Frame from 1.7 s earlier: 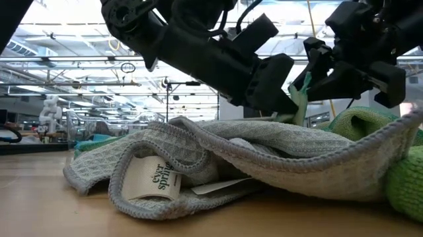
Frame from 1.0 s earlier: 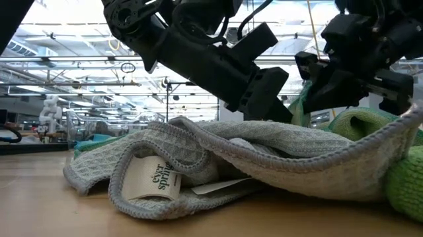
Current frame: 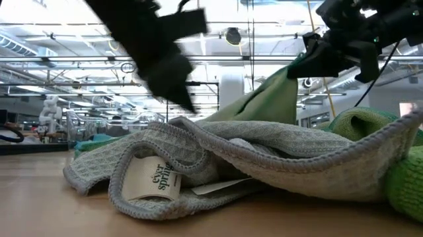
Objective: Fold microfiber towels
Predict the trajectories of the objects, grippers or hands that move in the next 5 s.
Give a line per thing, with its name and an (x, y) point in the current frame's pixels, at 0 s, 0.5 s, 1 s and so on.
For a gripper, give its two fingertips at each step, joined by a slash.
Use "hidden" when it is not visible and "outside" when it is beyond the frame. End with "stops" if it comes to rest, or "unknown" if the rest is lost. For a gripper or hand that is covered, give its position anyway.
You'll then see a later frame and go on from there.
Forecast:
light green microfiber towel: (231, 126) (232, 126) (233, 125) (233, 125) (228, 118) (232, 88) (258, 36) (239, 89) (248, 56) (250, 74) (239, 80)
robot's left gripper: (188, 108)/(193, 116) (107, 124)/(99, 134) (98, 145)/(80, 163) (105, 157)/(97, 166) (108, 146)/(108, 146) (137, 32)/(137, 32) outside (166, 30)/(166, 30) outside (200, 3)/(200, 3) (202, 17)/(202, 17)
robot's right gripper: (286, 74)/(286, 74) (284, 69)/(284, 69) (285, 70)/(284, 70) (285, 70)/(284, 70) (285, 71)/(285, 71) (291, 36)/(290, 36) outside (293, 28)/(293, 28) (328, 0)/(328, 0) (279, 22)/(278, 22) (251, 25)/(251, 25)

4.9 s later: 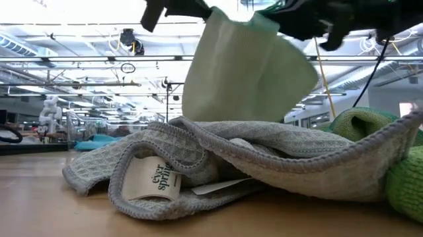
light green microfiber towel: (243, 76) (224, 99) (205, 122) (215, 112) (215, 109) (217, 110) (218, 111) (218, 110) (223, 107) (226, 105) (227, 104)
robot's left gripper: (212, 15)/(212, 15) (157, 36)/(157, 36) (141, 46)/(141, 46) (170, 23)/(170, 23) (180, 28)/(180, 28) (183, 36)/(183, 36) (184, 33)/(184, 33) (184, 33)/(184, 33) (163, 37)/(158, 37) (152, 64)/(145, 67) (165, 85)/(163, 90)
robot's right gripper: (255, 22)/(255, 22) (254, 53)/(254, 53) (279, 84)/(278, 84) (334, 102)/(320, 103) (256, 9)/(255, 22) (178, 12)/(195, 25) (181, 45)/(189, 49) (185, 51)/(186, 51) (210, 49)/(210, 49) (213, 44)/(213, 44) (212, 44)/(212, 44)

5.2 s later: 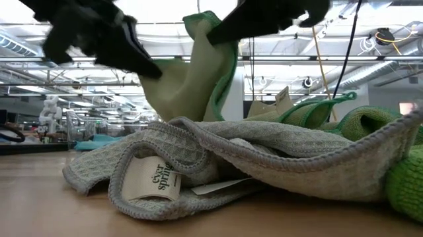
light green microfiber towel: (227, 104) (206, 67) (197, 57) (216, 61) (214, 58) (219, 67) (225, 77) (226, 94) (228, 109) (232, 117) (234, 122)
robot's left gripper: (161, 71)/(161, 72) outside outside outside outside outside outside (178, 30)/(178, 30) (197, 83)/(197, 83) (202, 110)/(203, 110) (197, 126)/(200, 125)
robot's right gripper: (209, 41)/(209, 41) outside outside outside outside outside outside (232, 61)/(232, 61) (242, 100)/(242, 100) (246, 116)/(246, 116) (248, 121)/(250, 122)

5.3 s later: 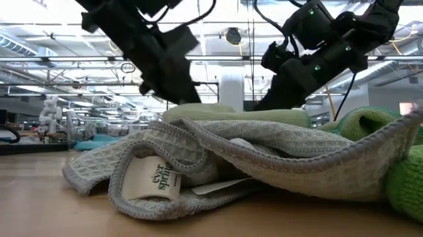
light green microfiber towel: (233, 123) (233, 125) (232, 126) (231, 125) (231, 125) (231, 125) (229, 123) (228, 123) (228, 123) (218, 115) (215, 99)
robot's left gripper: (194, 109)/(200, 106) (196, 87)/(201, 84) (200, 123)/(206, 123) (206, 81)/(211, 78) (200, 103)/(208, 100) (195, 123)/(200, 130) (197, 120)/(198, 121) (197, 124)/(197, 124) (200, 101)/(208, 105) (197, 97)/(198, 97) (188, 75)/(189, 74)
robot's right gripper: (251, 116)/(251, 120) (254, 78)/(253, 84) (241, 121)/(240, 125) (249, 104)/(246, 111) (304, 88)/(284, 94) (296, 108)/(275, 110) (280, 136)/(262, 124) (270, 131)/(261, 123) (263, 129)/(262, 129) (254, 108)/(254, 108) (245, 74)/(245, 75)

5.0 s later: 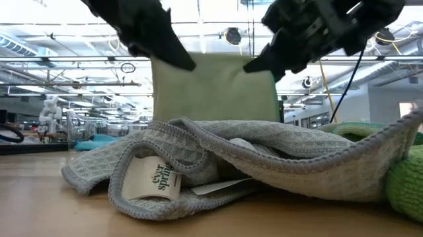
light green microfiber towel: (215, 99) (215, 115) (208, 134) (208, 135) (206, 137) (206, 137) (206, 137) (198, 127) (184, 110) (172, 101) (164, 104)
robot's left gripper: (188, 75)/(189, 74) (179, 108)/(180, 108) (161, 124)/(166, 126) (177, 95)/(184, 92) (166, 141)/(170, 144) (170, 82)/(171, 81) (160, 126)/(158, 147) (165, 153)/(166, 163) (164, 103)/(164, 104) (149, 55)/(149, 55) (134, 58)/(135, 59)
robot's right gripper: (245, 74)/(245, 75) (236, 97)/(235, 97) (233, 91)/(231, 96) (224, 121)/(223, 122) (233, 140)/(233, 140) (235, 101)/(234, 102) (251, 114)/(250, 116) (249, 111)/(248, 113) (251, 114)/(250, 115) (252, 115)/(251, 116) (248, 109)/(247, 110)

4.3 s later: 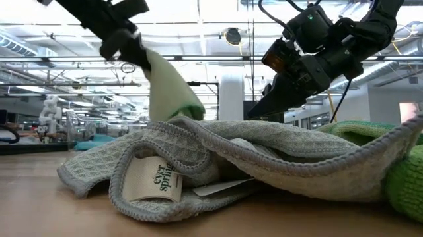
light green microfiber towel: (175, 100) (167, 103) (160, 106) (152, 109) (146, 113) (140, 118) (129, 125) (120, 128) (118, 128) (116, 132) (115, 135)
robot's left gripper: (157, 69)/(157, 69) (141, 51)/(142, 51) (135, 69)/(135, 70) (142, 85)/(143, 86) (127, 102)/(127, 103) (122, 104)/(122, 105) (110, 120)/(109, 121) (105, 112)/(103, 119) (99, 102)/(102, 106) (115, 114)/(115, 114) (102, 138)/(102, 138)
robot's right gripper: (251, 114)/(250, 115) (250, 112)/(249, 113) (246, 106)/(245, 107) (244, 107)/(243, 107) (245, 109)/(244, 110) (245, 109)/(244, 110) (244, 108)/(243, 108) (242, 105)/(241, 105) stops

